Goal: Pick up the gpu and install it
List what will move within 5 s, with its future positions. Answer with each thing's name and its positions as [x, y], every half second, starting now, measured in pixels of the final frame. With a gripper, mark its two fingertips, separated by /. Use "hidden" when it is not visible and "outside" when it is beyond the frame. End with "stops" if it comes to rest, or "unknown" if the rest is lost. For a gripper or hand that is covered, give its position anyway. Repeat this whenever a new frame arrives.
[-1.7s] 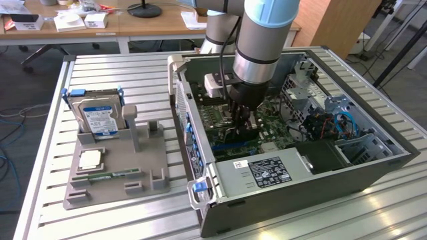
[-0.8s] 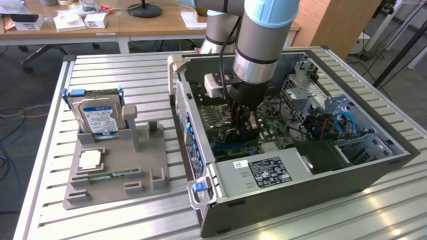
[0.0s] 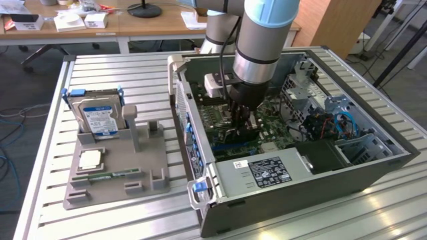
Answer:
gripper: [232, 130]/[236, 137] [233, 129]/[236, 137] [233, 127]/[237, 134] [234, 122]/[238, 130] [236, 118]/[239, 125] [237, 113]/[241, 121] [238, 108]/[242, 116] [240, 104]/[243, 111] stops

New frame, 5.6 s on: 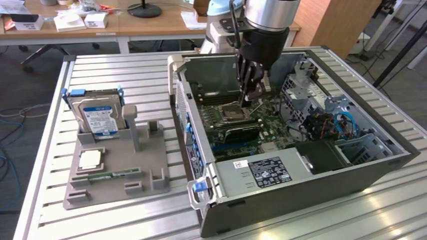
gripper: [241, 103]/[243, 106] [242, 105]/[242, 105] [242, 105]/[242, 105] [241, 108]/[241, 108] [241, 111]/[241, 111] [240, 114]/[240, 114] [239, 116]/[239, 116] stops

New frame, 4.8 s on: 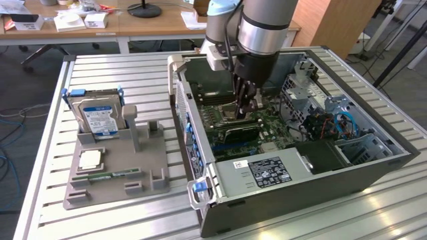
gripper: [238, 117]/[238, 117] [237, 119]/[237, 119] [237, 121]/[237, 121] [236, 122]/[237, 122] [236, 123]/[236, 123] stops

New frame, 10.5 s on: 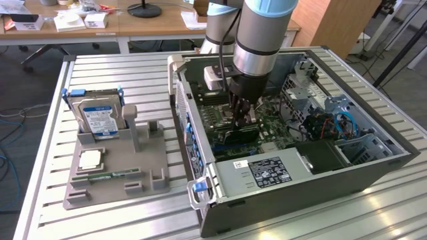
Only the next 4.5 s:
gripper: [234, 128]/[234, 128] [234, 128]/[234, 128] [234, 129]/[234, 129] [234, 128]/[234, 128] [235, 126]/[235, 126] [236, 122]/[236, 122] [237, 118]/[237, 118] [238, 113]/[238, 113] [239, 109]/[239, 109] [240, 105]/[240, 105]

